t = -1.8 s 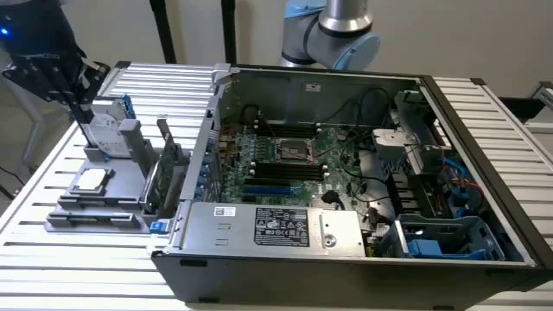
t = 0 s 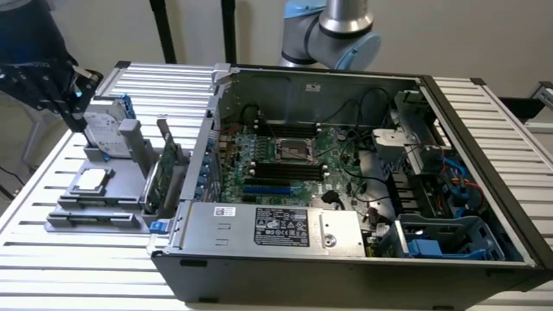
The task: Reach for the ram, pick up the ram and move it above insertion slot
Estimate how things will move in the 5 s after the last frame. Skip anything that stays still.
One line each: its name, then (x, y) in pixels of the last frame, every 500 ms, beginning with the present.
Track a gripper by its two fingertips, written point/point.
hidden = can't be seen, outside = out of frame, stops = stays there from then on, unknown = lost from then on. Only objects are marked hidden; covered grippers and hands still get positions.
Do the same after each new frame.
gripper: (83, 129)/(83, 129) (74, 139)/(73, 139) (66, 149)/(66, 149) stops

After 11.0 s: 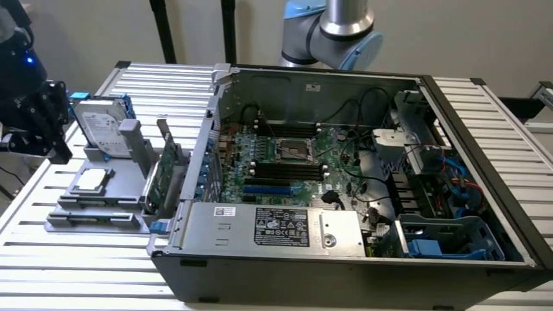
gripper: (66, 160)/(64, 163) (69, 157)/(62, 170) (71, 161)/(63, 176) (74, 167)/(66, 181) (76, 171)/(68, 186) (79, 175)/(71, 190) (81, 179)/(73, 194) (82, 184)/(74, 199) (82, 192)/(74, 207) (85, 196)/(77, 211) (87, 199)/(79, 214)

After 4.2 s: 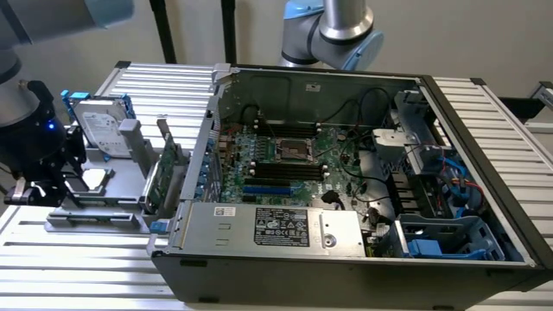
gripper: (83, 193)/(75, 209) (85, 197)/(78, 212) (88, 200)/(80, 215) (90, 203)/(83, 218) (92, 207)/(85, 221) (94, 209)/(88, 224) (97, 211)/(90, 225) stops

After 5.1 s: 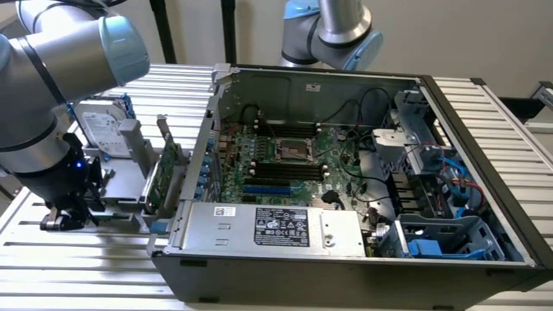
green RAM stick: (92, 219) (92, 219) (92, 218) (92, 218) (92, 218) (91, 216) (89, 212) (85, 205) (83, 196) (81, 188) (79, 179)
gripper: (99, 214)/(93, 228) (97, 219)/(95, 223) (97, 220)/(96, 222) (97, 220)/(96, 222) (97, 220)/(96, 222) (97, 220)/(96, 222) (94, 216)/(93, 218) (89, 209)/(88, 211) (84, 201)/(83, 203) (83, 193)/(82, 195) (84, 183)/(83, 185)

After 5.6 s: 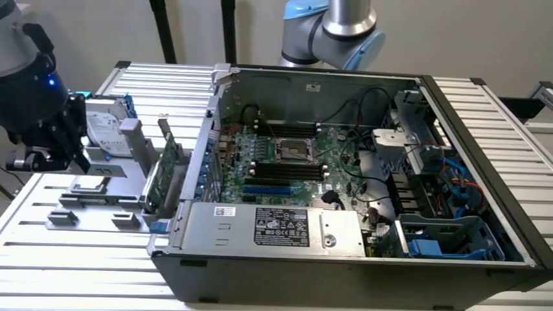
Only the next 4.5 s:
green RAM stick: (77, 169) (75, 158) (73, 147) (83, 136) (97, 130) (114, 128) (132, 126) (150, 124) (168, 123) (186, 121)
gripper: (85, 170)/(84, 173) (85, 159)/(84, 162) (85, 148)/(84, 150) (94, 135)/(93, 137) (110, 129)/(109, 132) (129, 129)/(128, 131) (147, 128)/(147, 131) (166, 125)/(165, 127) (184, 122)/(183, 124) (203, 121)/(203, 124)

